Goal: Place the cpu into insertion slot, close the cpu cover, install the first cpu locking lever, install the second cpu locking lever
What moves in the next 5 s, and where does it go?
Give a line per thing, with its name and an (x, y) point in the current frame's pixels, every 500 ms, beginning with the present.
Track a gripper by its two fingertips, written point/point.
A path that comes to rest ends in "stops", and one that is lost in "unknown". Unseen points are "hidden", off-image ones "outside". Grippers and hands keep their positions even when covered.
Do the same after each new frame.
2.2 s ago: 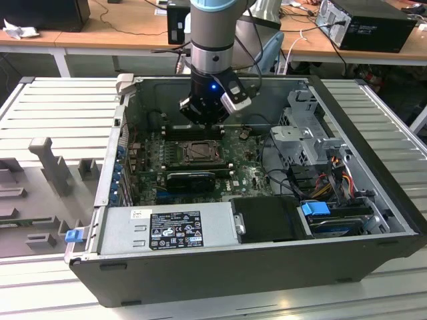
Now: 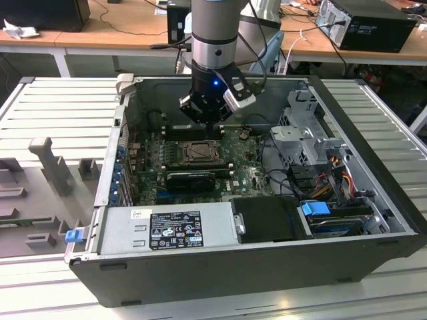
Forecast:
gripper: (209, 136)/(209, 136) (210, 140)/(209, 140) (210, 144)/(210, 144) (211, 146)/(210, 146) (211, 146)/(210, 146) (211, 149)/(211, 149) (211, 150)/(211, 150) (211, 151)/(211, 151) (211, 154)/(211, 154) (207, 154)/(207, 154) (200, 156)/(200, 156)

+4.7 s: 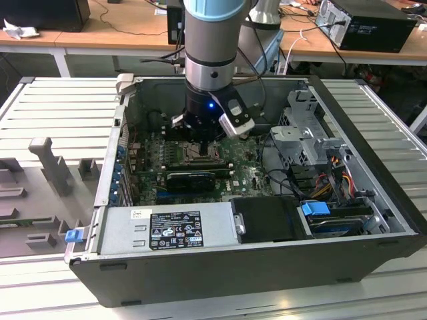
gripper: (204, 154)/(204, 154) (200, 156)/(199, 156) (196, 159)/(196, 159) (194, 159)/(194, 159) (193, 160)/(193, 160) (193, 160)/(193, 160) (193, 160)/(193, 160) (193, 160)/(193, 160) (192, 158)/(192, 158) (191, 160)/(191, 160) (189, 163)/(188, 163)

